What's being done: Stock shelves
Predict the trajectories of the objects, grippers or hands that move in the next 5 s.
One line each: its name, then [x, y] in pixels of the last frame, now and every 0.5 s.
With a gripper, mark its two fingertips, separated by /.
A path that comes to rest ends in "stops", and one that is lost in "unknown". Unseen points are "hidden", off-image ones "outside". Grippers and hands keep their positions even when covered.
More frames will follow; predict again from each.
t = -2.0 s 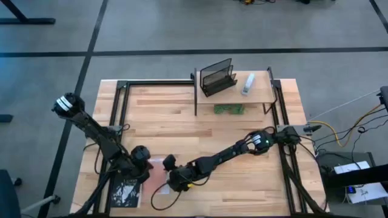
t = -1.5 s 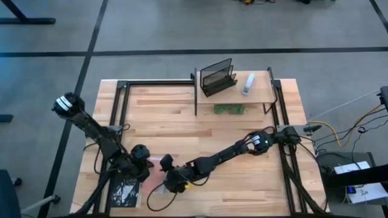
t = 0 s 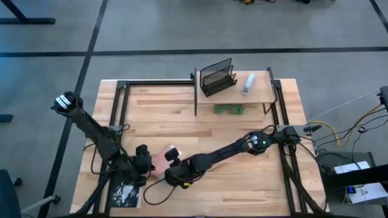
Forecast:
pink paperback book: [166, 163] [178, 160] [181, 158] [181, 156] [182, 157] [181, 156] [177, 149] [176, 140] [177, 131] [190, 117] [208, 99]
left gripper: [155, 167]/[149, 174] [160, 161]/[159, 172] [164, 156]/[164, 171] [168, 151]/[169, 169] [171, 152]/[173, 166] [172, 155]/[173, 160] [168, 150]/[169, 155] [168, 143]/[169, 148] [168, 134]/[170, 139] [181, 120]/[182, 124] [197, 102]/[198, 106]
right gripper: [168, 167]/[169, 171] [173, 165]/[175, 169] [174, 162]/[176, 167] [174, 160]/[175, 165] [174, 161]/[176, 165] [175, 160]/[176, 165] [179, 155]/[179, 165] [190, 158]/[190, 169] [203, 163]/[203, 174] [209, 168]/[208, 178] [206, 172]/[206, 182]

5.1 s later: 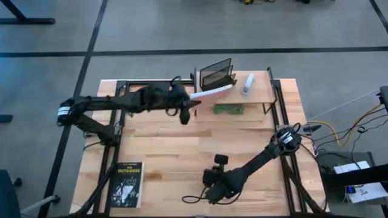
pink paperback book: [212, 96] [221, 82] stops
left gripper: [201, 98]/[202, 102] [211, 84]/[213, 87] [212, 83]/[213, 86] [213, 82]/[214, 85] [213, 81]/[215, 84] [213, 81]/[215, 84] [213, 82]/[215, 85] [213, 80]/[215, 84] [213, 79]/[215, 82] [215, 78]/[216, 81] [217, 78]/[218, 81]

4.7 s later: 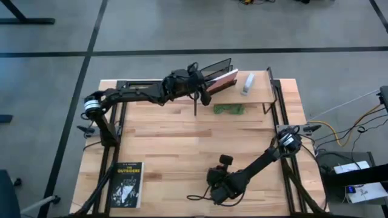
left gripper: [216, 78]/[217, 81] [217, 78]/[218, 81] [218, 78]/[219, 81] [218, 79]/[220, 82] [219, 78]/[221, 81] [220, 78]/[222, 81] [218, 75]/[221, 82] [213, 75]/[216, 84] [199, 94]/[200, 102] [180, 122]/[179, 129] [160, 149]/[157, 155]
right gripper: [209, 171]/[209, 181] [209, 171]/[208, 182] [209, 171]/[208, 182] [209, 171]/[208, 182] [209, 171]/[208, 182] [209, 171]/[208, 182] [209, 171]/[208, 182] [209, 171]/[208, 182] [209, 171]/[208, 182] [207, 172]/[206, 182] [202, 173]/[202, 183]

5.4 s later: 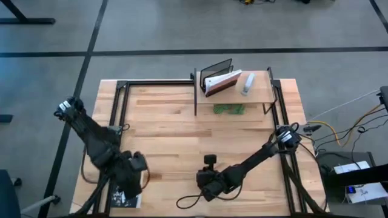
black The Outsiders book: [127, 185] [127, 185] [130, 184] [141, 178] [152, 170] [152, 170] [152, 170] [161, 173] [171, 174] stops
left gripper: [144, 171]/[138, 176] [134, 176]/[127, 180] [137, 175]/[130, 180] [149, 170]/[143, 176] [158, 164]/[153, 171] [156, 164]/[150, 173] [153, 165]/[148, 174] [159, 165]/[153, 177] [166, 164]/[158, 177] stops
right gripper: [198, 173]/[198, 183] [195, 172]/[196, 183] [194, 173]/[195, 183] [196, 175]/[198, 185] [197, 178]/[198, 188] [194, 175]/[194, 187] [190, 173]/[191, 186] [189, 171]/[189, 183] [188, 170]/[188, 181] [187, 170]/[188, 182] [185, 173]/[186, 183]

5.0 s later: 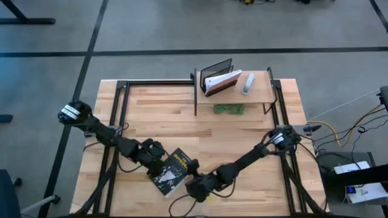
right gripper: [185, 173]/[186, 183] [181, 171]/[182, 181] [177, 170]/[179, 179] [176, 170]/[178, 180] stops

